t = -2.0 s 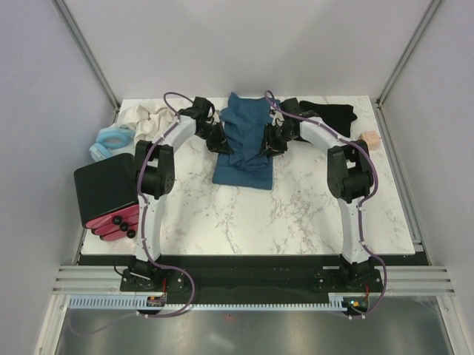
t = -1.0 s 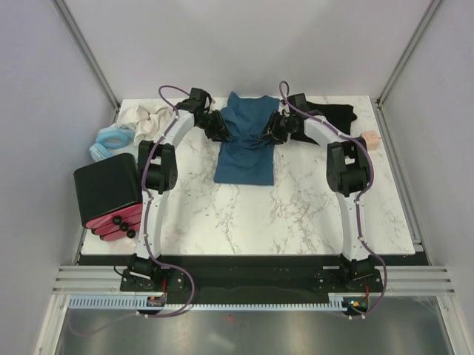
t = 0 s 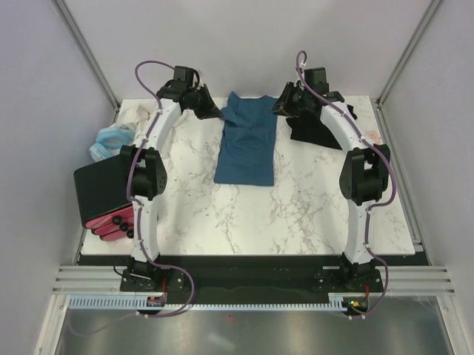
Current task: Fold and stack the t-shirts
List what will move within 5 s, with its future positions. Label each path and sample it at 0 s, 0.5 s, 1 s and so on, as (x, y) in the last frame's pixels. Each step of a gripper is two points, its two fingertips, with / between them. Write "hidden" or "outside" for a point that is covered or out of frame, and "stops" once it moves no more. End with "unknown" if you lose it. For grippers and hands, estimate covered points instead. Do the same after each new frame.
blue t-shirt: (247, 141) (247, 141) (247, 141) (247, 141) (247, 141) (246, 141) (246, 142) (247, 147) (247, 171) stops
robot's left gripper: (223, 115)/(223, 115) (243, 143)/(243, 143) (235, 155)/(235, 155) (231, 155)/(231, 155) (225, 156)/(225, 156) (218, 150)/(218, 150) (225, 177)/(225, 177) (227, 185)/(227, 185) (222, 218)/(222, 218) (217, 229)/(220, 229) (220, 206)/(220, 206)
robot's right gripper: (270, 112)/(272, 113) (253, 151)/(253, 151) (266, 156)/(266, 156) (268, 156)/(268, 156) (276, 157)/(278, 156) (268, 148)/(272, 148) (267, 176)/(267, 176) (261, 186)/(261, 186) (278, 217)/(278, 217) (283, 224)/(287, 223) (269, 207)/(269, 207)

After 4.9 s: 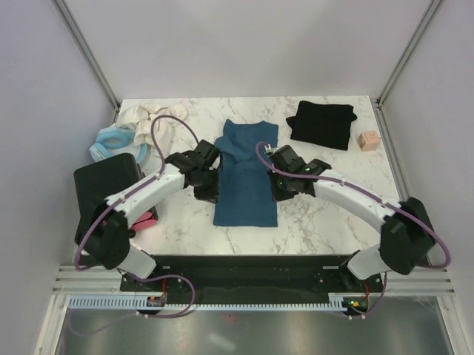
blue t-shirt: (248, 173) (248, 173) (251, 180) (256, 187) (254, 192) stops
robot's left gripper: (217, 201)/(217, 201) (223, 205)/(223, 205) (229, 224)/(229, 224) (231, 228)/(231, 228) (216, 228)/(220, 228) (203, 229)/(212, 226) (210, 232)/(220, 228) (212, 239)/(222, 235) (216, 243)/(225, 238) stops
robot's right gripper: (272, 200)/(272, 200) (267, 210)/(267, 210) (268, 218)/(268, 218) (277, 228)/(277, 228) (278, 214)/(288, 210) (284, 226)/(295, 224) (280, 242)/(290, 241) (273, 243)/(282, 243) (270, 243)/(278, 244) (283, 243)/(292, 244) (266, 248)/(275, 249)

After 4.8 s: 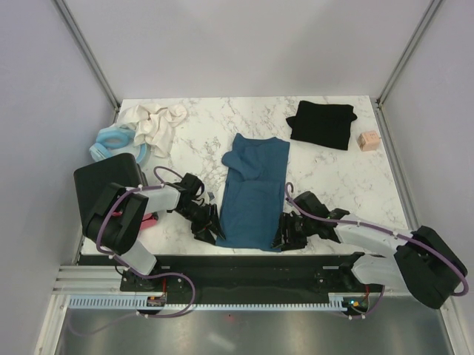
blue t-shirt: (254, 192) (254, 192) (254, 191) (255, 182) (256, 170) (256, 162) (256, 154) stops
robot's left gripper: (216, 243)/(224, 238) (218, 242)/(220, 241) (219, 240)/(219, 240) (221, 220)/(221, 220) (223, 179)/(223, 179) (232, 140)/(232, 140) (238, 129)/(238, 129) (245, 131)/(245, 131) (247, 131)/(247, 131) (245, 134)/(249, 133) (234, 115)/(241, 114)
robot's right gripper: (271, 248)/(280, 250) (267, 248)/(270, 248) (276, 246)/(276, 246) (272, 227)/(272, 227) (274, 194)/(274, 194) (279, 160)/(279, 160) (280, 143)/(280, 143) (283, 140)/(283, 140) (283, 147)/(283, 147) (279, 140)/(287, 141) (278, 111)/(288, 112)

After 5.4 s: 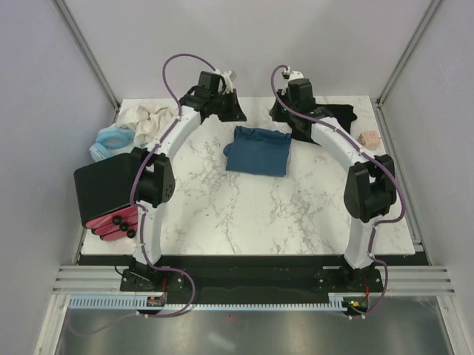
blue t-shirt: (258, 152) (258, 152) (257, 150) (258, 149) (257, 155) (255, 161) (254, 161) (253, 163) (252, 160) (247, 156) (248, 165)
robot's left gripper: (247, 119)/(247, 119) (258, 167)/(258, 167) (257, 166)/(257, 166) (257, 166)/(257, 166) (255, 172)/(255, 172) (252, 136)/(254, 136) (251, 148)/(251, 148) (250, 149)/(250, 149) (249, 144)/(249, 144) (236, 137)/(236, 137) (237, 159)/(239, 159)
robot's right gripper: (271, 113)/(271, 113) (263, 148)/(263, 148) (260, 138)/(260, 138) (271, 128)/(271, 128) (274, 124)/(274, 124) (271, 98)/(271, 98) (263, 170)/(263, 170) (267, 175)/(267, 175) (273, 177)/(273, 177) (279, 188)/(279, 188) (254, 134)/(259, 133)

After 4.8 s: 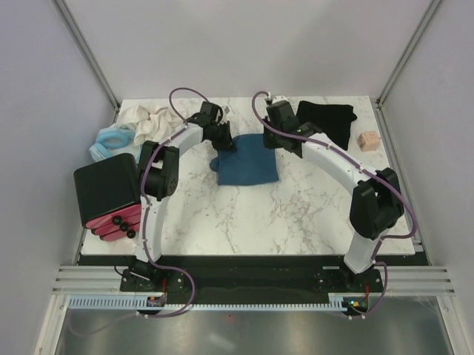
blue t-shirt: (247, 160) (250, 170) (250, 170) (250, 170) (250, 170) (249, 168) stops
robot's left gripper: (236, 150)/(236, 150) (231, 151)/(237, 151) (233, 142)/(234, 141) (234, 147)/(234, 147) (233, 154)/(233, 154) (233, 153)/(233, 153) (226, 149)/(226, 149) (222, 149)/(222, 149) (202, 138)/(205, 138) (215, 163)/(221, 160) (213, 170)/(220, 165)
robot's right gripper: (267, 143)/(267, 143) (254, 148)/(261, 147) (259, 155)/(263, 155) (264, 154)/(267, 154) (264, 153)/(267, 153) (264, 153)/(266, 153) (264, 153)/(265, 153) (263, 153)/(266, 153) (271, 147)/(281, 146) (277, 158)/(290, 160) (277, 174)/(289, 179)

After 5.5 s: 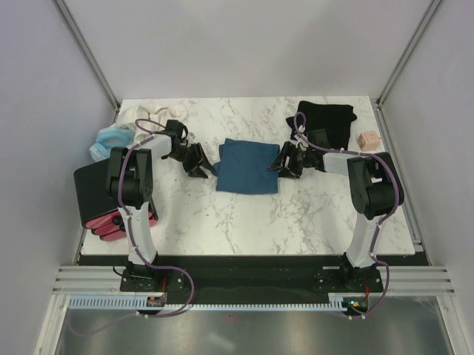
robot's left gripper: (208, 176)/(215, 171) (207, 173)/(213, 168) (211, 174)/(218, 168) (216, 183)/(222, 174) (210, 174)/(216, 164) (215, 167)/(223, 157) (214, 173)/(226, 163) (215, 180)/(225, 170) (218, 182)/(228, 172) (227, 183)/(233, 177) (229, 183)/(233, 179)
robot's right gripper: (269, 170)/(278, 175) (268, 170)/(276, 175) (265, 170)/(273, 175) (264, 169)/(272, 175) (264, 170)/(272, 175) (264, 170)/(272, 175) (264, 170)/(272, 175) (264, 170)/(272, 175) (264, 170)/(271, 175) (263, 170)/(269, 175) (257, 172)/(262, 176)

